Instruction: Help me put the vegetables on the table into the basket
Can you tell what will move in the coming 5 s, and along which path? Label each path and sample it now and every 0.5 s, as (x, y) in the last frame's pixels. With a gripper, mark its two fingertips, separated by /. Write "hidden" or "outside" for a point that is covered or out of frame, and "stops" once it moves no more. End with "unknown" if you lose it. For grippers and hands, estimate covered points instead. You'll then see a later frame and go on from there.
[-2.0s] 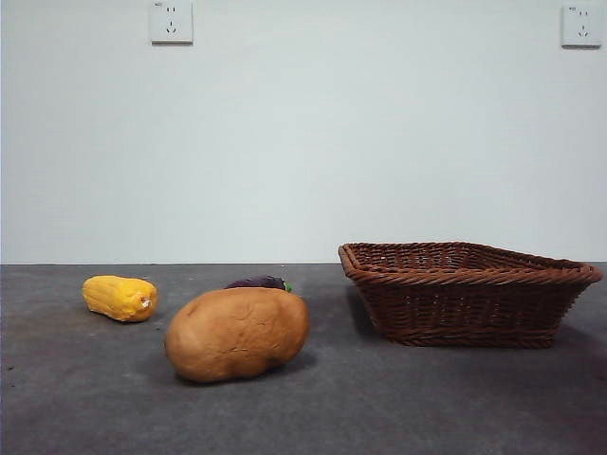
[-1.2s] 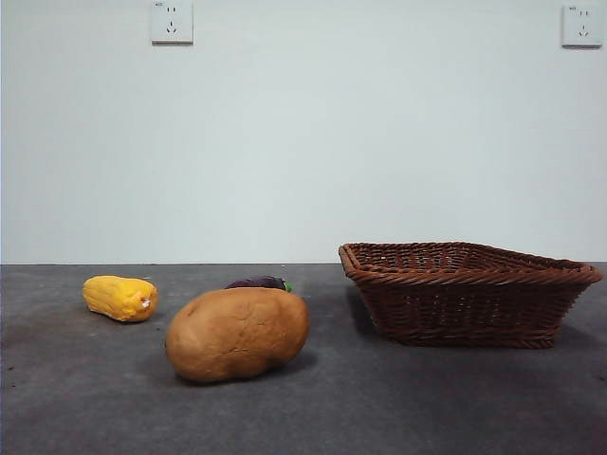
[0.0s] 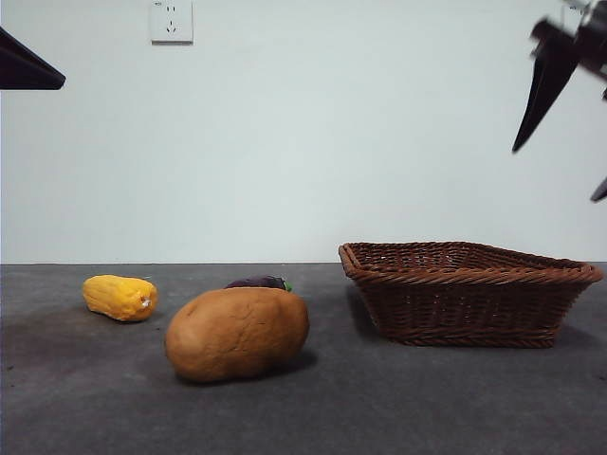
brown wicker basket: (470, 294) (470, 294) (470, 294) (472, 276) (480, 199) (491, 133) (512, 131) (496, 148) (461, 142) (472, 151) (501, 168)
yellow corn cob: (120, 298) (120, 298) (120, 298) (120, 298) (120, 298) (120, 298) (146, 253) (304, 94) (332, 136) (369, 172) (422, 185)
left gripper: (0, 90)/(64, 82) (0, 124)/(69, 116) (0, 158)/(76, 146) (3, 156)/(72, 131) (20, 245)/(111, 211) (57, 292)/(136, 266) (117, 258)/(170, 245) (285, 108)/(334, 80) (306, 141)/(357, 121) (238, 117)/(312, 93) (70, 11)/(147, 21)
right gripper: (513, 153)/(592, 200) (487, 235)/(555, 263) (509, 273)/(540, 272) (516, 256)/(527, 254) (526, 170)/(538, 169) (545, 106)/(556, 106) (579, 95)/(590, 95) (548, 106)/(561, 105) (499, 102)/(514, 98) (512, 109)/(526, 105) (555, 120)/(568, 116)

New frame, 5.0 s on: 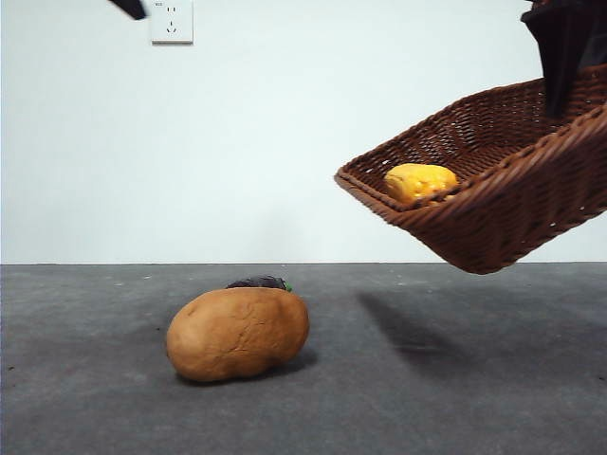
brown wicker basket: (501, 169) (512, 161) (520, 168) (520, 168) (522, 168) (500, 156) (476, 141) (480, 149) (485, 151) (524, 166) (525, 167)
yellow corn cob: (421, 186) (434, 173) (446, 176) (446, 176) (448, 177) (424, 164) hidden (396, 164) (400, 163) (449, 177) (450, 177)
large brown potato: (237, 334) (237, 334) (237, 334) (239, 300) (260, 149) (454, 15) (469, 96) (480, 128) (481, 137) (533, 147) (536, 147)
left gripper: (66, 5)/(144, 17) (153, 161)/(204, 115) (220, 304)/(266, 308) (221, 279)/(260, 293) (218, 130)/(284, 126) (408, 19)/(480, 2) (415, 104)/(499, 78) (235, 106)/(316, 93) (170, 208)/(240, 187) (198, 295)/(268, 282) (222, 292)/(254, 296)
right gripper: (554, 119)/(567, 116) (571, 123)/(585, 119) (584, 123)/(598, 119) (585, 123)/(598, 119) (586, 123)/(599, 119) (566, 111)/(579, 108) (538, 93)/(552, 90) (540, 103)/(554, 99) (542, 105)/(556, 101) (594, 119)/(605, 116) (596, 120)/(605, 117)

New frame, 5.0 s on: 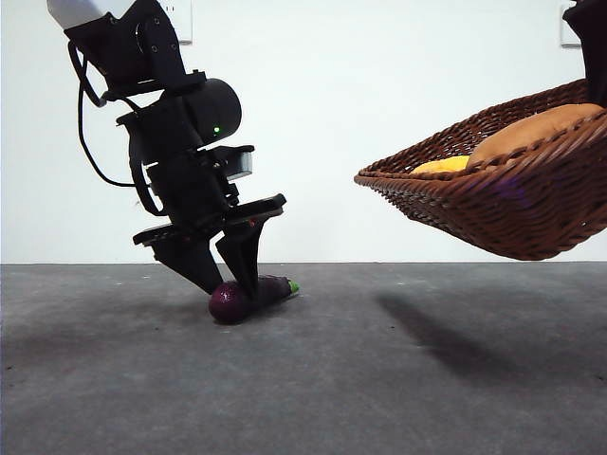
brown wicker basket: (525, 167) (522, 164) (500, 147) (465, 126) (429, 114) (459, 154) (482, 263) (487, 271) (482, 287) stops
yellow corn cob: (450, 177) (446, 174) (432, 162) hidden hidden (363, 168) (402, 253) (409, 260) (406, 271) stops
large brown potato: (536, 147) (530, 145) (496, 135) (447, 122) hidden (429, 151) (450, 265) (459, 272) (453, 280) (457, 284) (457, 284)
purple eggplant: (251, 298) (278, 212) (316, 49) (368, 47) hidden hidden (433, 248) (441, 251) hidden hidden hidden
left gripper: (221, 295)/(253, 299) (243, 213)/(279, 208) (275, 61)/(317, 33) (333, 61)/(380, 31) (335, 75)/(414, 7) outside outside outside outside outside outside
right gripper: (596, 120)/(605, 117) (592, 117)/(604, 114) (567, 100)/(580, 97) (517, 82)/(532, 78) (483, 66)/(498, 63) (500, 113)/(514, 109) (523, 235)/(534, 232) (523, 248)/(535, 246) (521, 261)/(544, 264) (504, 242)/(586, 269) outside

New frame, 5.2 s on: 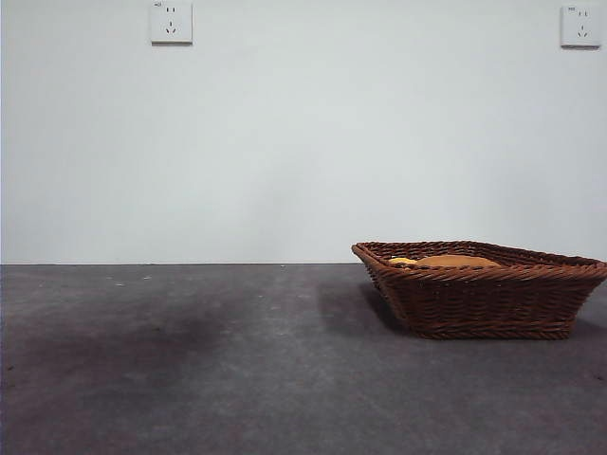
right gripper: outside outside outside (572, 24)/(605, 31) (549, 21)/(605, 27) (549, 21)/(605, 27) (549, 21)/(605, 27) (553, 23)/(605, 29) outside outside outside

